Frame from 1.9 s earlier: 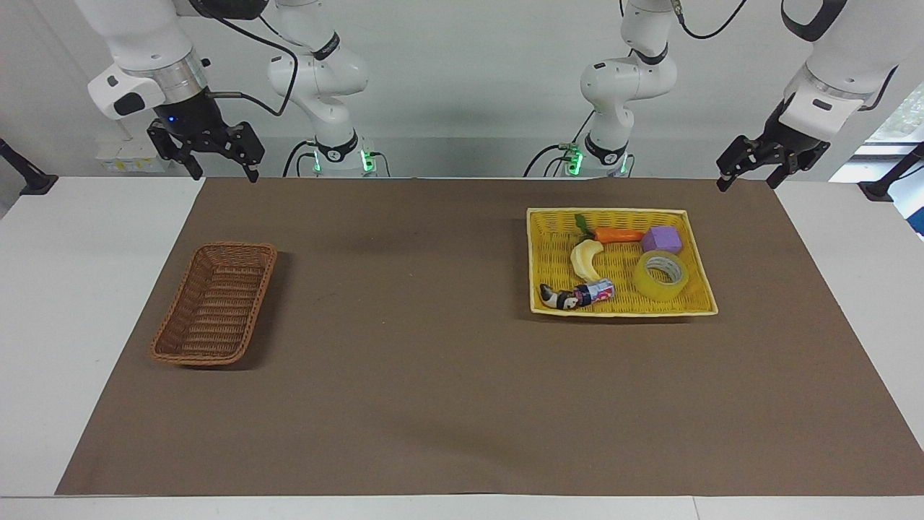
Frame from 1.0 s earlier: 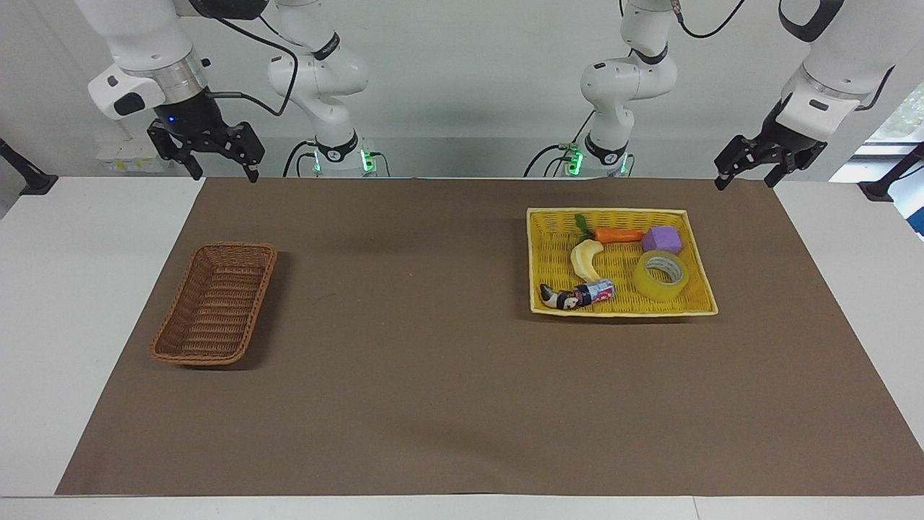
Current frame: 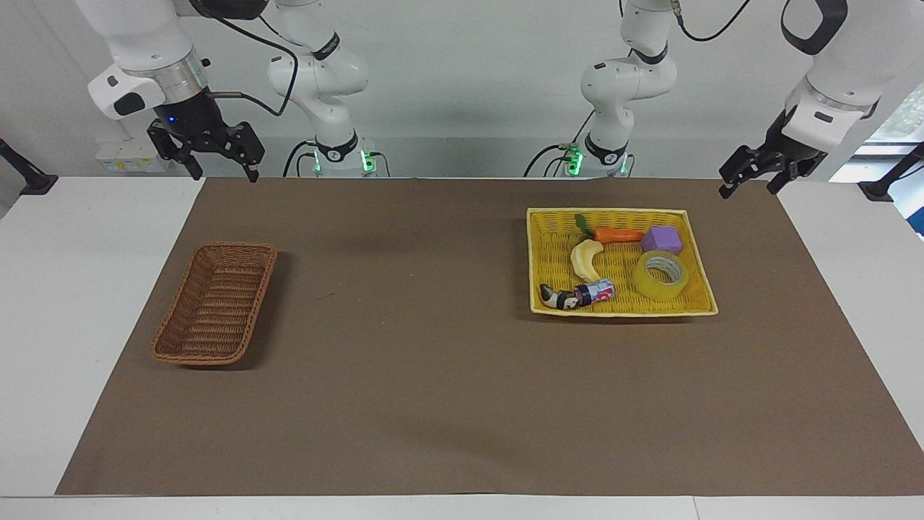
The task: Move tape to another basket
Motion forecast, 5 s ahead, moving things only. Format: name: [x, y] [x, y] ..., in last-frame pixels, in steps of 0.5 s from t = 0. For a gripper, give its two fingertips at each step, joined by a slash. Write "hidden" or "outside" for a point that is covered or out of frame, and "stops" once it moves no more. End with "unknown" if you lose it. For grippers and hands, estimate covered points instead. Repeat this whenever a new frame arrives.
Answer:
yellow tape roll: [660, 274] [660, 274] [660, 274] [660, 274] [660, 274] [660, 274] [660, 274] [660, 277] [680, 275] [700, 265] [703, 257]
robot's left gripper: [732, 205]/[775, 199] [728, 234]/[758, 216] [707, 269]/[734, 250] [694, 277]/[716, 255] [676, 280]/[697, 259] [666, 274]/[685, 256] [660, 272]/[675, 258] [667, 270]/[673, 265] [693, 267]/[699, 262] [712, 261]/[720, 258] [722, 257]/[732, 256]
robot's right gripper: [200, 175]/[253, 178] [200, 175]/[253, 178] [200, 175]/[253, 178] [200, 175]/[253, 178] [200, 175]/[253, 178] [200, 175]/[253, 178] [200, 175]/[253, 178] [200, 175]/[253, 178] [200, 175]/[253, 178] [205, 173]/[258, 175] [268, 187]/[320, 176]

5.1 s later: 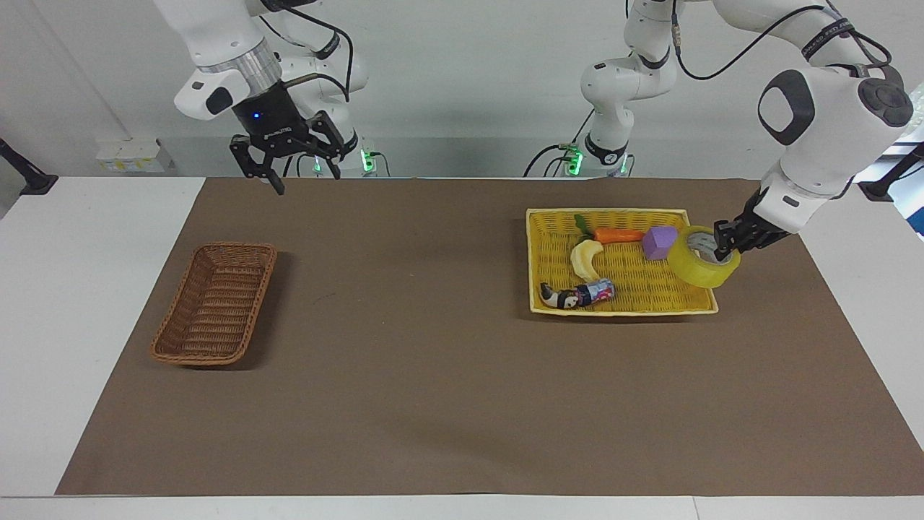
yellow tape roll: [703, 256] [693, 251] [627, 234] [564, 211] [543, 208] [523, 207] [514, 207] [509, 207] [463, 205] [365, 214] [269, 233]
robot's left gripper: [721, 257]/[731, 256] [698, 247]/[708, 247] [620, 233]/[629, 235] [582, 222]/[591, 227] [558, 218]/[567, 223] [534, 209]/[543, 214] [529, 208]/[537, 213] [535, 194]/[568, 214] [591, 215]/[629, 229] [657, 229]/[702, 233] [697, 207]/[744, 205]
robot's right gripper: [281, 189]/[333, 176] [400, 204]/[444, 178] [500, 221]/[542, 197] [508, 219]/[549, 195] [508, 222]/[548, 197] [506, 224]/[542, 200] [507, 220]/[531, 205] [494, 218]/[518, 203] [402, 215]/[423, 199] [281, 220]/[298, 207] [210, 224]/[228, 214]

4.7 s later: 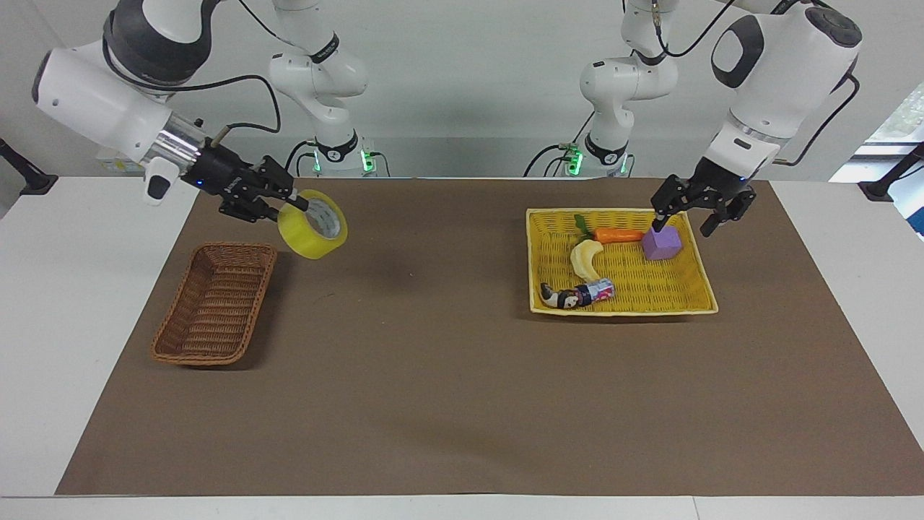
yellow tape roll: [312, 224] [231, 240] [222, 270] [224, 278] [221, 283] [209, 292] stops
robot's left gripper: [678, 214]/[725, 215] [703, 207]/[752, 206] stops
robot's right gripper: [245, 220]/[263, 209] [198, 237]/[217, 228] [199, 267]/[215, 256] [205, 279]/[217, 269] [179, 289]/[200, 274] [129, 297]/[175, 284] [192, 241]/[241, 243] [234, 191]/[279, 200] [226, 150]/[272, 156] [217, 157]/[265, 163] [212, 162]/[263, 165]

